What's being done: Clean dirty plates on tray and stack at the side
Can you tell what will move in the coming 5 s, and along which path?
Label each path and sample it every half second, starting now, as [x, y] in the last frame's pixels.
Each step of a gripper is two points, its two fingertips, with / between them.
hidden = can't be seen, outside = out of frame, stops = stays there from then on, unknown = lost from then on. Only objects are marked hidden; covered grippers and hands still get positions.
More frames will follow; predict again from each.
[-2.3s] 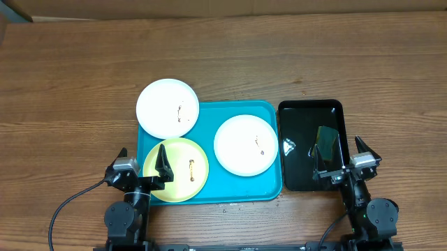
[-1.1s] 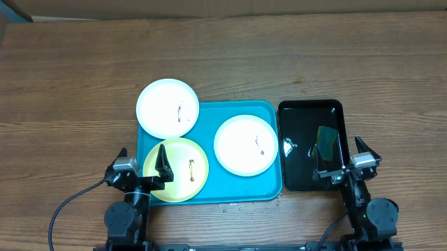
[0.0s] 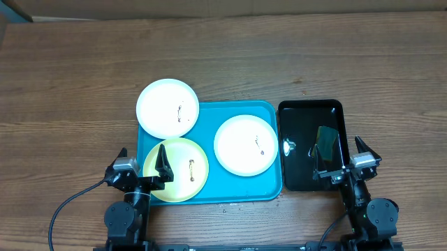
robot's left gripper: [126, 149]/[161, 145] [126, 149]/[161, 145] [126, 149]/[161, 145] [126, 149]/[161, 145] [126, 149]/[161, 145] [126, 149]/[161, 145] [126, 149]/[161, 145] [126, 149]/[161, 145] [126, 149]/[161, 145] [141, 148]/[175, 151] [167, 133]/[196, 127]
robot's right gripper: [316, 147]/[355, 138] [316, 147]/[355, 138] [316, 147]/[355, 138] [316, 147]/[355, 138] [318, 144]/[357, 135] [334, 139]/[377, 131] [325, 96]/[367, 91] [321, 111]/[356, 116] [315, 104]/[353, 112] [311, 105]/[348, 114] [312, 114]/[350, 123]

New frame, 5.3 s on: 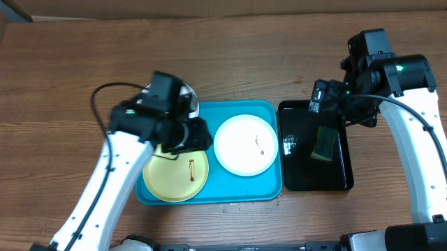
robot's left gripper: [195, 143]/[211, 140] [208, 139]/[222, 137] [210, 144]/[222, 142] [208, 144]/[221, 142] [208, 148]/[221, 146] [215, 145]/[222, 144] [212, 145]/[227, 143] [214, 145]/[229, 143] [217, 145]/[218, 145] stops
robot's right gripper: [311, 108]/[348, 117] [314, 116]/[344, 124] [312, 132]/[333, 138] [313, 143]/[336, 151] [312, 146]/[336, 154] [323, 157]/[327, 158] [316, 135]/[342, 142] [314, 146]/[338, 153] [313, 152]/[330, 156] [320, 156]/[320, 156] [319, 152]/[320, 152]

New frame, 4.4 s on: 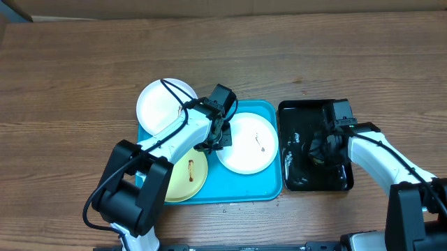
robot's right gripper: [319, 154]/[320, 154] [321, 152]/[322, 152] [316, 155]/[316, 155] [313, 152]/[320, 153] [309, 148]/[325, 151] [310, 144]/[324, 147] [306, 139]/[330, 145] [308, 135]/[329, 140] [310, 146]/[330, 150] [322, 154]/[323, 154] [325, 144]/[325, 144]

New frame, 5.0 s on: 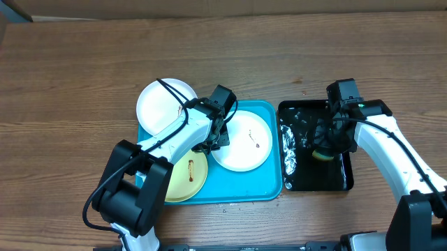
green and yellow sponge: [324, 146] [323, 146] [316, 140] [287, 129] [255, 129] [256, 132] [257, 134] [259, 136] [261, 131] [263, 125] [265, 118]
robot's right gripper: [325, 144]/[325, 144] [323, 144]/[323, 144] [319, 145]/[319, 145] [285, 127]/[286, 127] [257, 129]/[257, 129] [260, 130]/[261, 130] [263, 134]/[264, 133] [265, 138]/[266, 138] [263, 141]/[264, 141] [251, 145]/[251, 145] [262, 121]/[262, 121]

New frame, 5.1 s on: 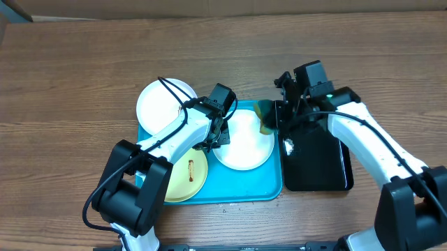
white plate: [243, 139] [243, 139] [243, 139] [243, 139] [243, 140] [238, 137] [225, 130] [230, 136] [247, 139] [250, 138] [232, 127]
green and yellow sponge: [265, 116] [298, 135] [312, 142] stops
robot's left gripper: [213, 142]/[213, 142] [213, 142]/[213, 142] [212, 142]/[213, 142] [212, 142]/[213, 142] [213, 143]/[213, 143] [210, 144]/[210, 144] [192, 129]/[192, 128] [201, 130]/[201, 130] [226, 134]/[226, 134] [229, 128]/[229, 128] [230, 126]/[230, 126]
robot's right gripper: [266, 121]/[266, 121] [307, 135]/[307, 135] [305, 144]/[324, 145] [308, 135]/[321, 136] [303, 135]/[320, 137] [308, 125]/[343, 130] [321, 123]/[354, 135] [318, 121]/[350, 134] stops

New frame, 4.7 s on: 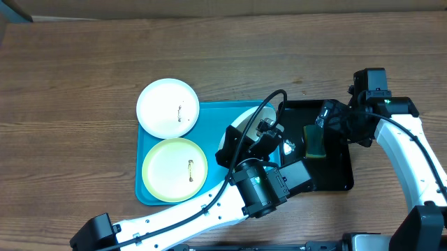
white plate: [248, 137] [221, 121] [178, 105] [99, 106] [82, 118] [96, 120] stops
robot's left gripper: [229, 128]/[229, 128] [220, 120]/[220, 120] [144, 110]/[144, 110] [60, 140]/[60, 140] [58, 145]/[58, 145] [74, 146]/[90, 120] [126, 139]/[136, 128] [145, 162]/[159, 157] [137, 180]/[160, 171] [136, 173]/[154, 166] [140, 176]/[157, 168]

